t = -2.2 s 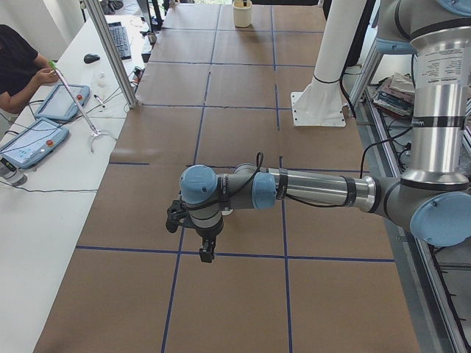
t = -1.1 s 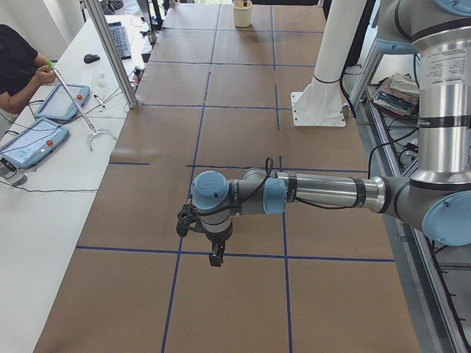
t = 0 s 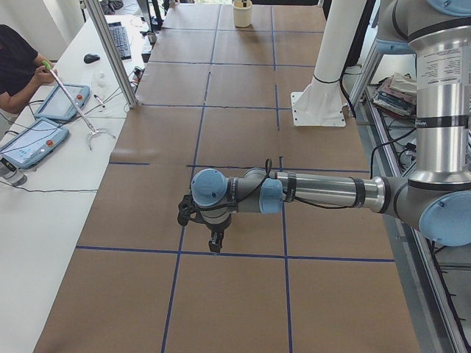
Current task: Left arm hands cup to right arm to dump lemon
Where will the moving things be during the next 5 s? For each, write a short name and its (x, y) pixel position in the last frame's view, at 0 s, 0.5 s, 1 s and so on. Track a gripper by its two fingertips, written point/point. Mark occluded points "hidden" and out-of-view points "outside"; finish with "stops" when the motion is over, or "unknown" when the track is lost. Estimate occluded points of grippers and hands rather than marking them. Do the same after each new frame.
white mug: hidden hidden (223, 204) (223, 204) (221, 196) (217, 184) (215, 151) (214, 111) (214, 81) (219, 76) (224, 71)
robot's left gripper: (219, 247)/(225, 220) (218, 231)/(221, 207) (220, 220)/(221, 198) (222, 216)/(223, 196) (224, 213)/(225, 202) (218, 189)/(218, 189) (209, 137)/(209, 136) (213, 97)/(213, 96) (219, 80)/(218, 79) (224, 74)/(224, 74) (229, 71)/(229, 70)
robot's right gripper: (245, 8)/(243, 3) (244, 8)/(242, 3) (244, 8)/(242, 4) (244, 9)/(242, 5) (244, 13)/(241, 10) (235, 20)/(230, 15) (222, 38)/(216, 31) (223, 57)/(216, 48) (237, 72)/(229, 62) stops

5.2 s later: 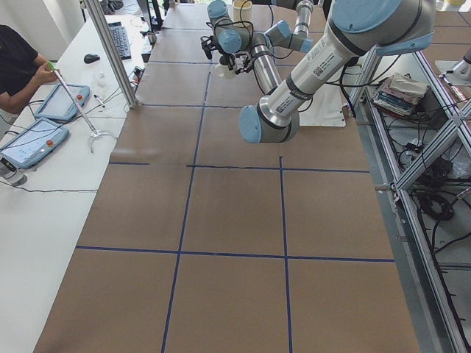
robot's left gripper: (231, 70)/(231, 69) (235, 68)/(234, 68) (237, 66)/(237, 66) (238, 68)/(235, 58) (236, 63)/(231, 48) stops
robot's right gripper: (235, 73)/(228, 62) (234, 73)/(227, 62) (233, 75)/(226, 65) (232, 75)/(226, 65) (232, 61)/(228, 51) (233, 41)/(230, 34) (233, 28)/(232, 23) (235, 16)/(234, 13) (240, 7)/(242, 9) (240, 1)/(244, 9) outside/(240, 5)

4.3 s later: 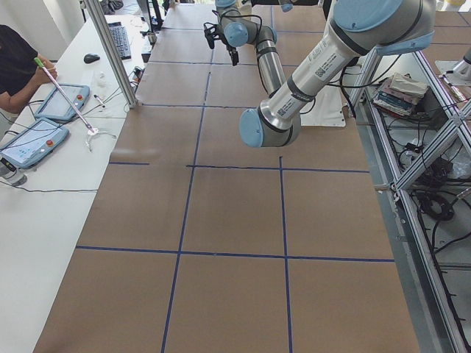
white mug: hidden hidden hidden hidden hidden hidden hidden hidden (205, 7) (208, 36) (213, 55)
robot's right gripper: (242, 4)/(244, 9) outside/(241, 7) outside/(239, 3) outside outside outside outside outside/(217, 5) (199, 6)/(205, 18) (208, 43)/(210, 47) (215, 68)/(213, 65)

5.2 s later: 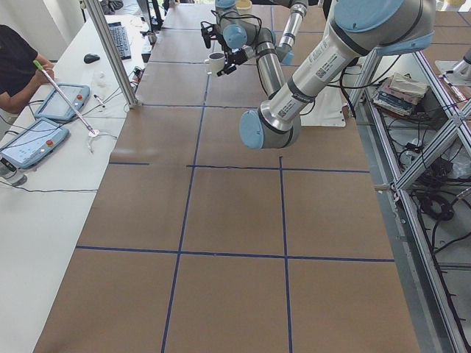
white mug: (216, 63) (219, 65) (223, 67) (224, 68) (223, 68) (223, 68) (222, 68) (223, 67) (224, 73) (226, 95) (228, 117)
robot's left gripper: (229, 66)/(224, 51) (224, 68)/(219, 54) (223, 71)/(218, 59) (223, 70)/(218, 58) (226, 71)/(222, 59) (229, 73)/(225, 62) (230, 73)/(227, 66) (229, 72)/(228, 72) (230, 68)/(230, 67) (230, 76)/(230, 75) (231, 114)/(231, 113)
robot's right gripper: (216, 74)/(214, 68) (224, 82)/(220, 73) (225, 81)/(222, 71) (225, 81)/(222, 71) (225, 81)/(221, 71) (224, 80)/(220, 70) (224, 79)/(220, 69) (224, 80)/(219, 68) (226, 82)/(221, 70) (223, 82)/(217, 70) (209, 65)/(204, 54)

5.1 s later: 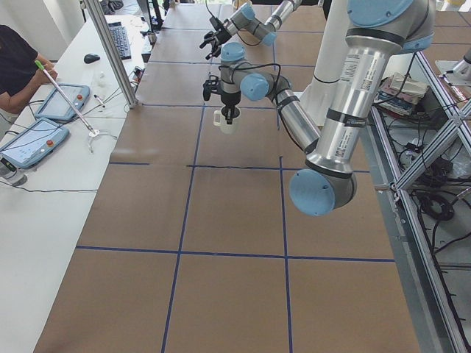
white mug: (228, 121) (226, 150) (225, 180) (225, 195) (229, 196) (232, 197) (233, 197) (233, 197) hidden hidden hidden
robot's left gripper: (230, 122)/(230, 121) (221, 162)/(222, 162) (223, 196)/(223, 195) (222, 205)/(222, 204) (225, 200)/(225, 199) (231, 199)/(231, 198) (233, 205)/(234, 199) (230, 201)/(232, 183) (220, 206)/(225, 184) (227, 231)/(231, 206) (236, 236)/(241, 210)
robot's right gripper: (206, 60)/(201, 49) (197, 32)/(193, 24) (205, 15)/(201, 8) (211, 12)/(208, 6) (212, 11)/(209, 6) (212, 11)/(209, 6) (212, 11)/(209, 6) (215, 10)/(212, 5) (228, 7)/(224, 1) (241, 2)/outside (250, 4)/outside

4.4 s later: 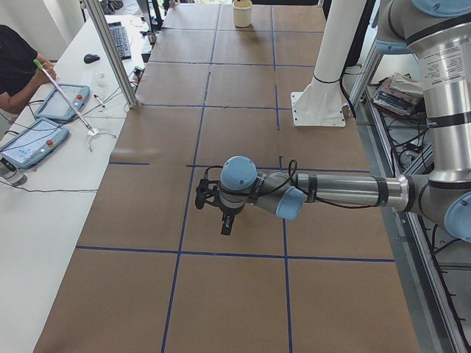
robot's left gripper: (225, 227)/(229, 203) (235, 235)/(239, 209) (240, 238)/(245, 212) (247, 237)/(249, 211) (252, 243)/(253, 216) (249, 249)/(250, 222) (232, 247)/(234, 221) (227, 246)/(229, 220) stops
robot's right gripper: (238, 2)/outside (249, 4)/outside (251, 4)/outside (250, 4)/outside (250, 4)/outside (250, 3)/outside (250, 4)/outside (250, 4)/outside (249, 4)/outside (244, 4)/outside (243, 5)/outside

